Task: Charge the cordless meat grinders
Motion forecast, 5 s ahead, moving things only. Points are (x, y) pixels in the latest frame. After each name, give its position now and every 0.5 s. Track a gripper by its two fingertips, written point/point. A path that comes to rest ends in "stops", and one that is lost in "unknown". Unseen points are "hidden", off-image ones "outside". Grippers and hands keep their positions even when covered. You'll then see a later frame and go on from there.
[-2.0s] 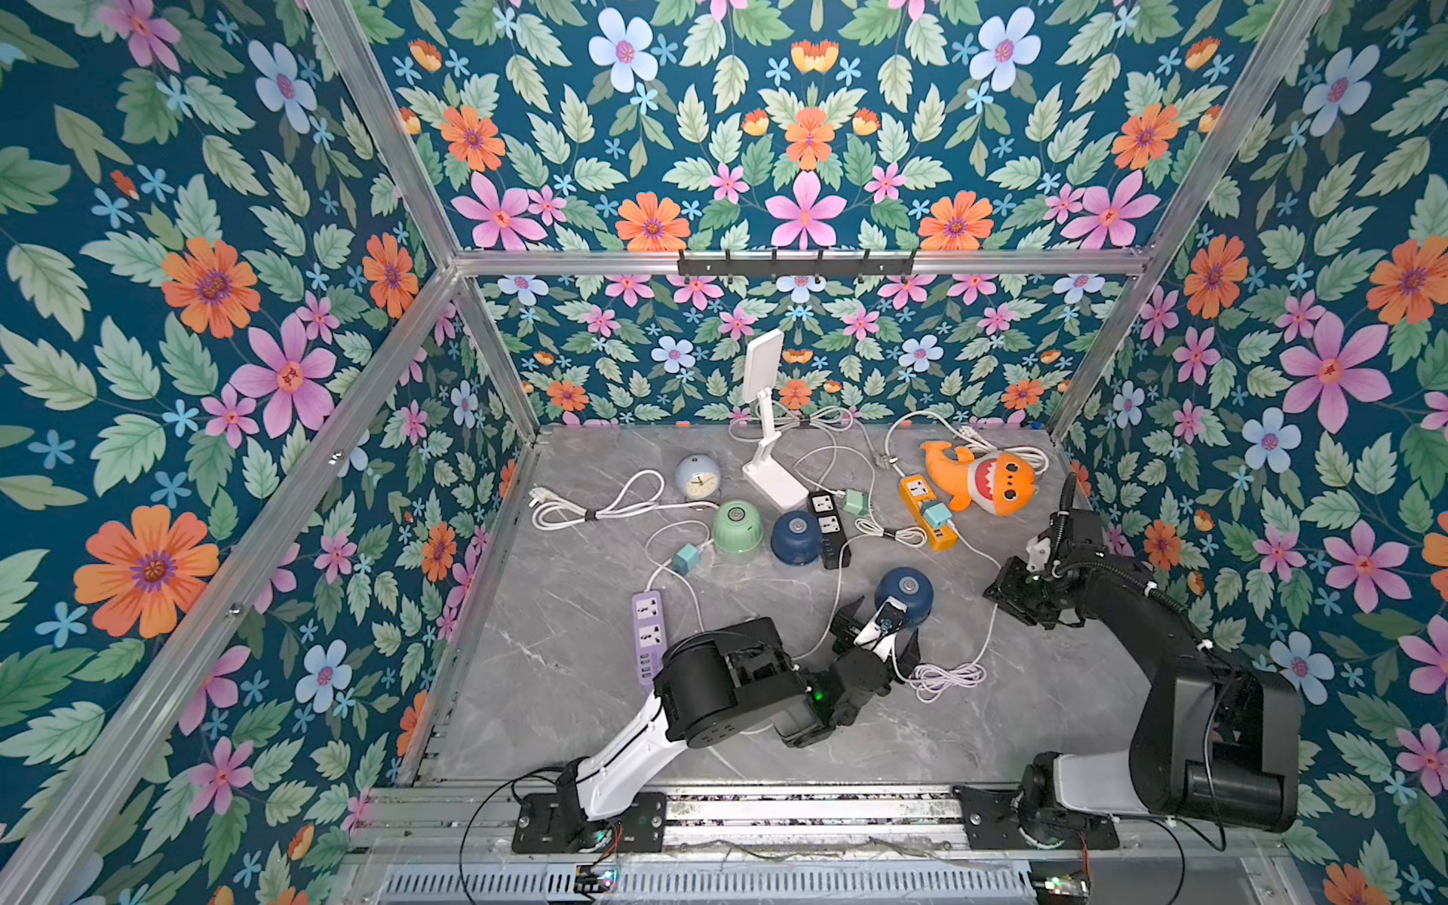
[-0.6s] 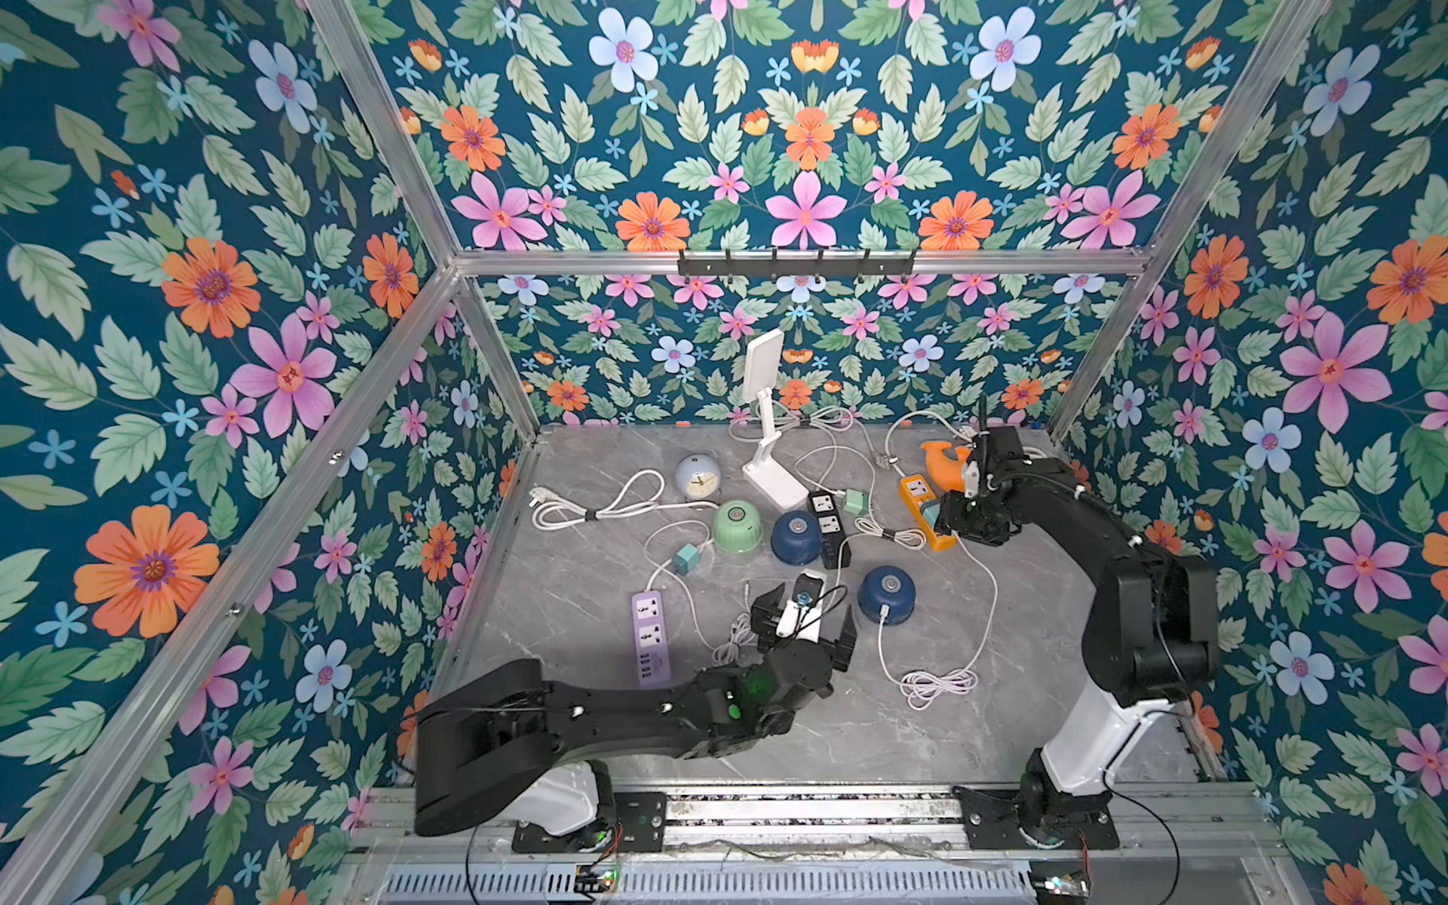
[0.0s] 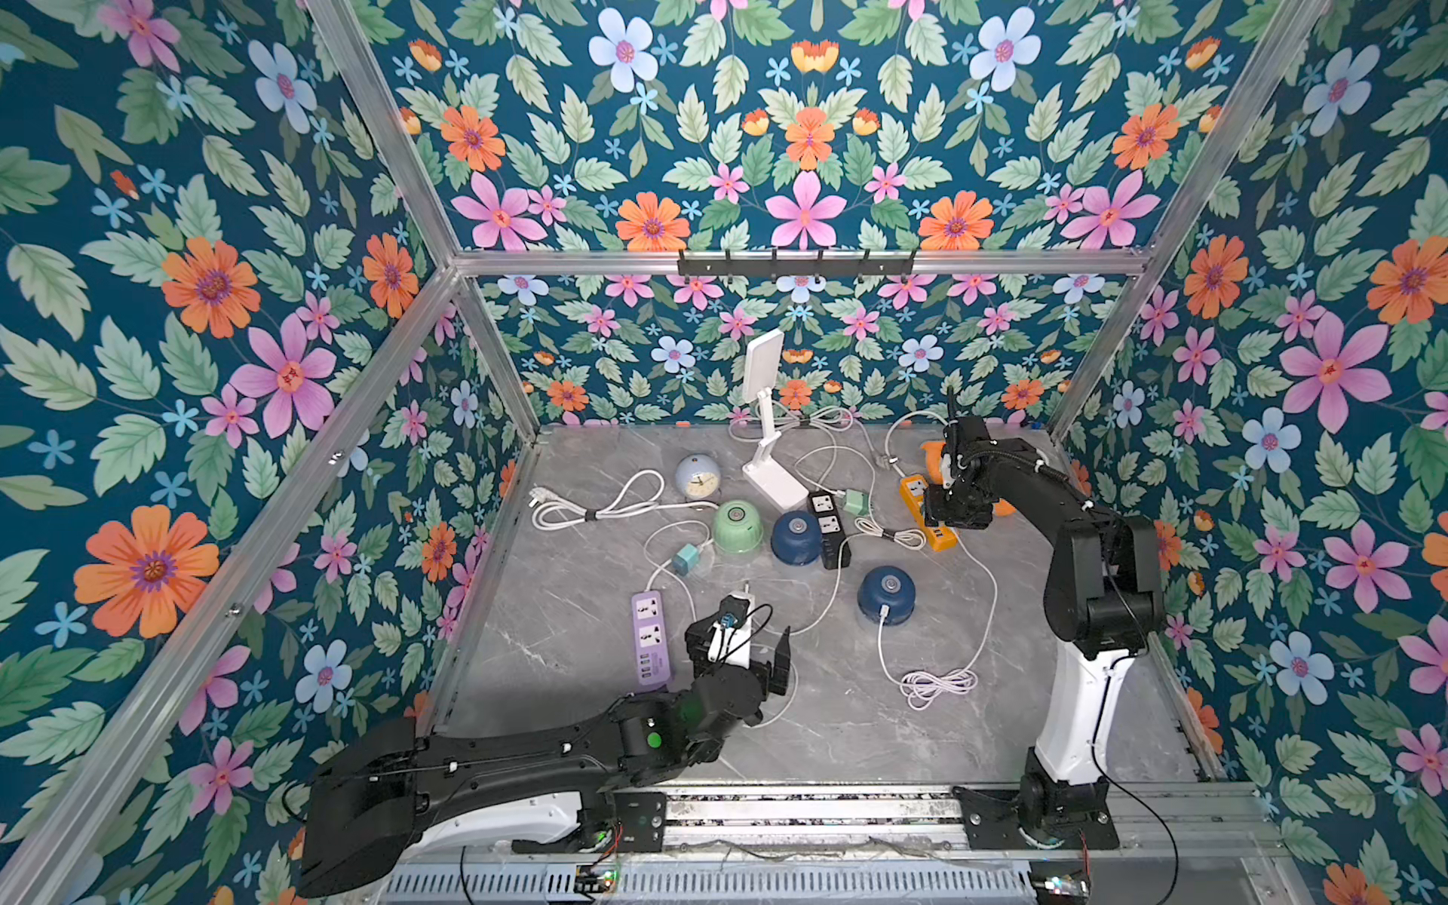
teal charger plug: hidden hidden hidden hidden (861, 546) (855, 560) (860, 543) (870, 493) (880, 462) stops
bundled white charging cable: (937, 676) (937, 676) (937, 676) (937, 676) (937, 676) (937, 676) (935, 661) (931, 623) (931, 609) (926, 619) (923, 620)
robot's left gripper: (726, 613)/(787, 631) (735, 611)/(796, 629) (747, 583)/(793, 595) (794, 498)/(832, 502) (830, 543)/(857, 542) (843, 556)/(862, 556) (847, 563)/(857, 562) (864, 481)/(867, 481) (869, 453)/(867, 453) (875, 464)/(874, 464) (875, 469)/(877, 469)
robot's right gripper: (929, 523)/(959, 524) (925, 517)/(953, 517) (930, 513)/(948, 513) (897, 515)/(916, 510) (853, 566)/(868, 553) (847, 575)/(860, 561) (852, 570)/(878, 548) (929, 503)/(941, 500) (920, 471)/(917, 472) (896, 461)/(895, 463) (884, 466)/(885, 469)

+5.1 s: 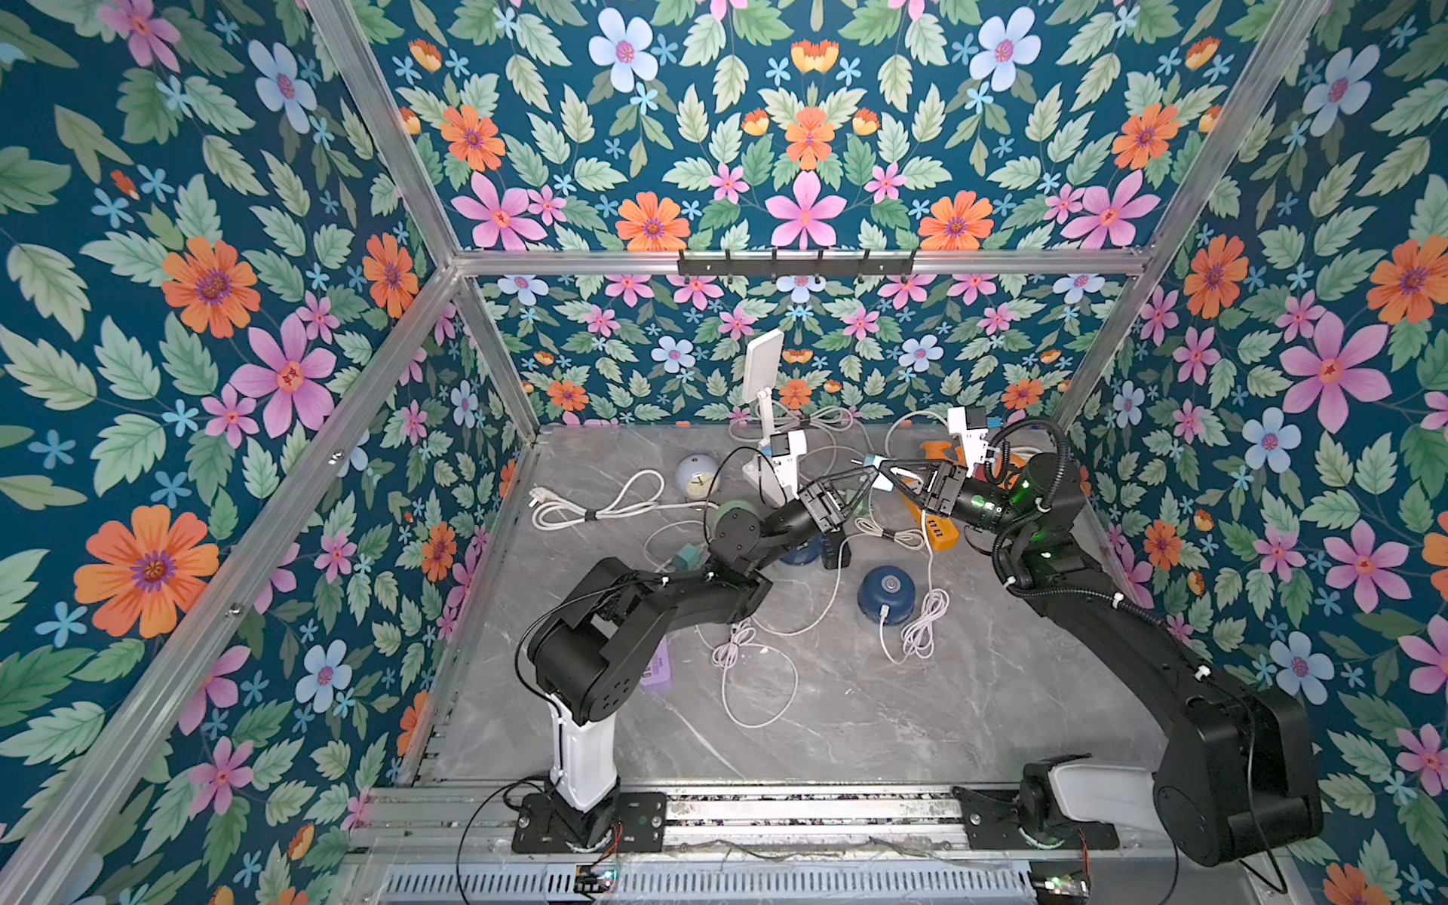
bundled white charging cable: (923, 620) (933, 628) (952, 645) stops
robot's left gripper: (874, 469)/(875, 468) (826, 482)/(835, 477) (803, 563)/(834, 568) (779, 588)/(821, 597) (760, 596)/(813, 607) (761, 598)/(814, 610) (757, 600)/(810, 609) (761, 595)/(813, 602) (757, 597)/(807, 602) (739, 603)/(789, 604) (746, 607)/(780, 607)
robot's right gripper: (881, 465)/(882, 467) (907, 458)/(910, 459) (959, 510)/(971, 510) (938, 506)/(949, 504) (935, 493)/(945, 491) (938, 494)/(948, 491) (928, 496)/(938, 492) (927, 506)/(937, 502) (921, 515)/(949, 508) (924, 482)/(973, 476) (941, 464)/(993, 472)

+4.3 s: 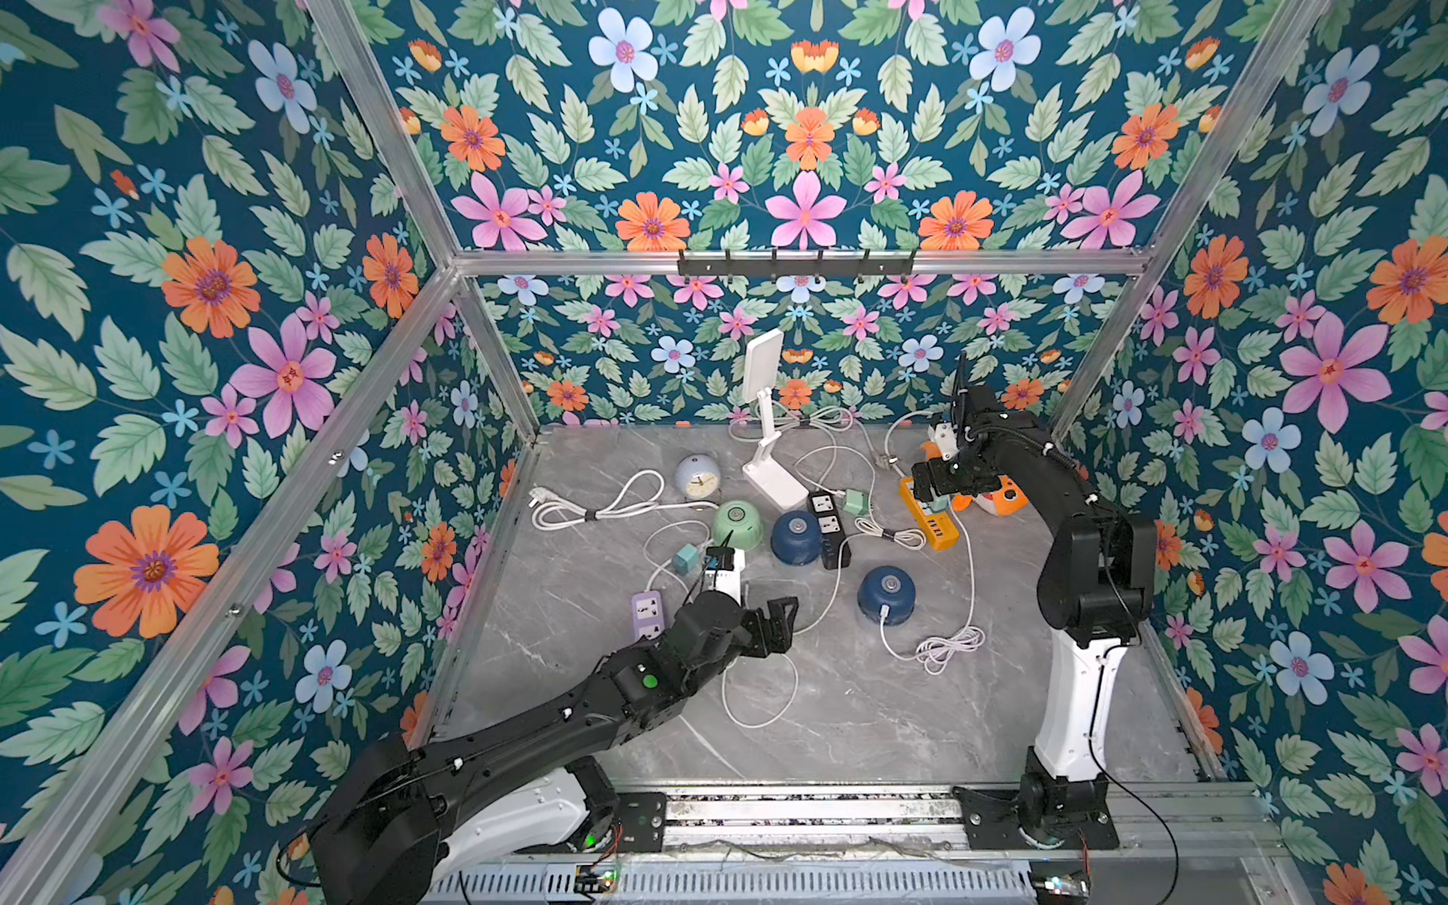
thin white cable: (810, 627) (810, 627) (810, 627) (810, 627) (810, 627) (810, 627) (810, 627) (810, 627) (803, 595) hidden hidden
robot's left gripper: (746, 600)/(797, 603) (740, 604)/(780, 604) (759, 612)/(796, 614) (733, 601)/(773, 598) (688, 623)/(721, 616) (727, 593)/(748, 592) (745, 593)/(759, 594) (748, 592)/(750, 592) (771, 547)/(773, 547) (789, 529)/(791, 529) (787, 525)/(791, 525)
robot's right gripper: (918, 495)/(964, 487) (936, 463)/(991, 462) (917, 501)/(949, 511) (825, 556)/(856, 549) (785, 602)/(808, 594) (828, 594)/(852, 588) (865, 606)/(891, 600) (865, 605)/(890, 599) (831, 594)/(865, 578) (788, 565)/(811, 551) (788, 556)/(789, 556)

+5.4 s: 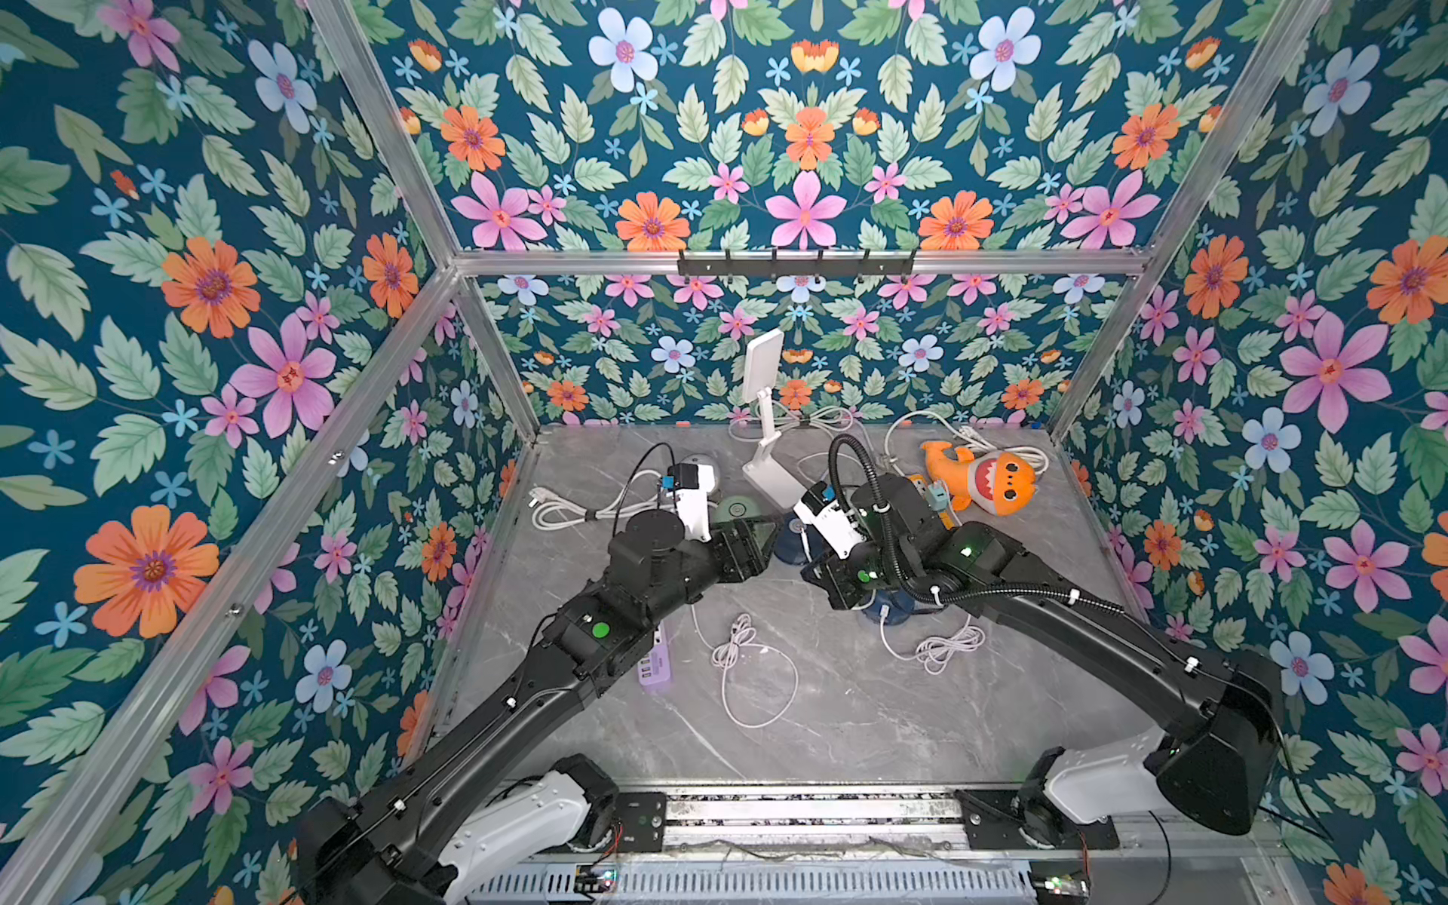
thin white cable: hidden hidden hidden hidden (853, 597) (853, 597) (853, 597) hidden hidden (812, 629) (821, 626)
robot's left gripper: (751, 527)/(784, 522) (780, 584)/(802, 579) (792, 588)/(800, 586) (784, 587)/(807, 587) (825, 505)/(826, 518) (828, 509)/(825, 516) (833, 517)/(830, 523) (831, 520)/(830, 521) (779, 514)/(781, 514) (760, 538)/(762, 537) (764, 540)/(766, 539)
robot's right gripper: (803, 576)/(804, 575) (800, 624)/(801, 623) (795, 630)/(796, 630) (794, 625)/(794, 624) (811, 570)/(812, 570) (813, 569)/(813, 569) (813, 568)/(813, 568) (814, 570)/(814, 569) (809, 585)/(842, 562) (768, 580)/(797, 559) (762, 570)/(775, 561)

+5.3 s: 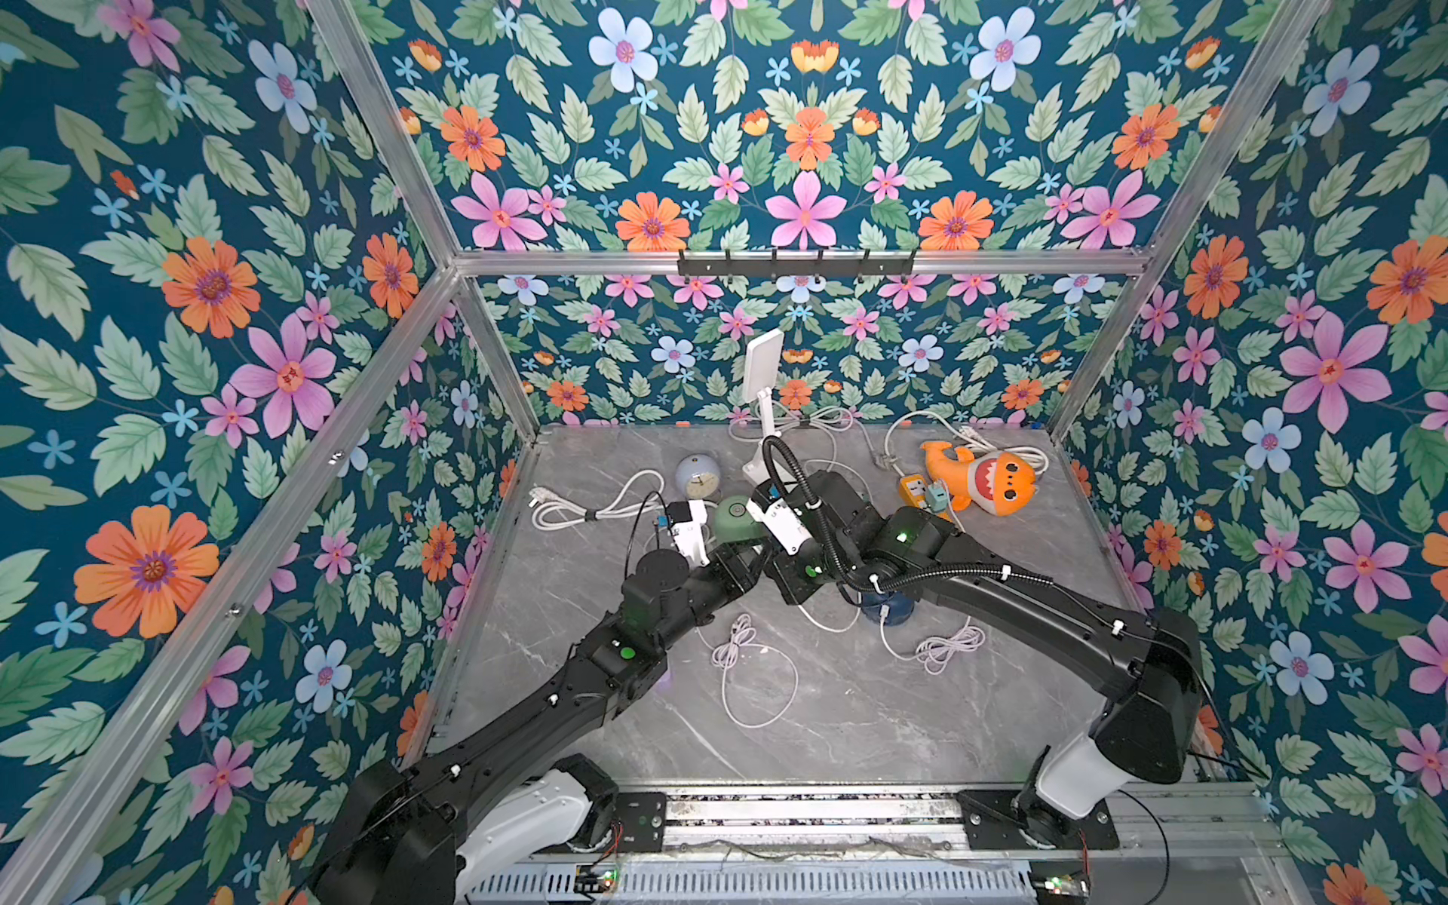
dark blue meat grinder: hidden (796, 536) (796, 536) (796, 536) (796, 536) (796, 536) (796, 536) (797, 537) (797, 545) (789, 568) (786, 589)
thin white cable: (830, 622) (842, 629) (842, 629) (839, 632) (842, 633) (859, 627) (877, 621) (887, 618) (887, 618) (886, 622) (881, 632)
robot's left gripper: (764, 545)/(771, 541) (760, 545)/(772, 536) (770, 550)/(777, 546) (776, 548)/(778, 547) (776, 551)/(778, 550) (768, 555)/(783, 545) (758, 514)/(813, 511) (773, 512)/(825, 528) (781, 530)/(823, 544) (754, 568)/(800, 579) (742, 589)/(792, 590)
robot's right gripper: (767, 570)/(769, 569) (779, 585)/(779, 584) (779, 583)/(780, 582) (778, 586)/(787, 578) (776, 583)/(783, 577) (783, 578)/(784, 576) (890, 556)/(891, 556) (901, 574)/(903, 573) (897, 578)/(898, 577) (882, 578)/(883, 578) (839, 571)/(841, 570)

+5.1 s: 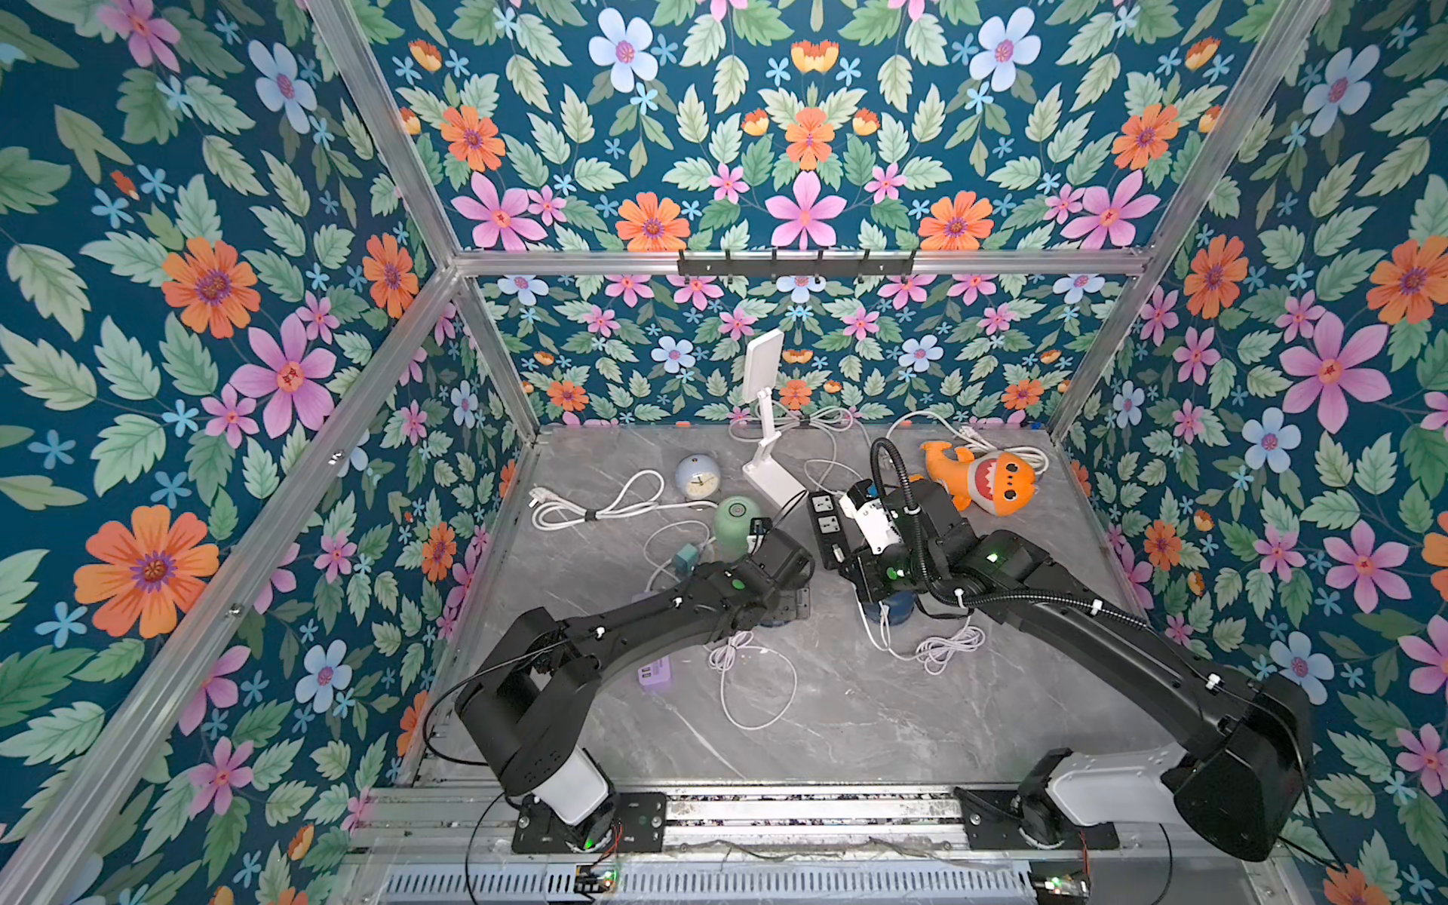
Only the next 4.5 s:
robot's left gripper: (746, 594)/(799, 594) (770, 607)/(824, 600) (773, 614)/(824, 608) (745, 632)/(795, 655) (759, 618)/(805, 652) (770, 606)/(815, 641) (779, 595)/(823, 629) (780, 593)/(824, 625) (779, 593)/(819, 619) (771, 578)/(814, 605)

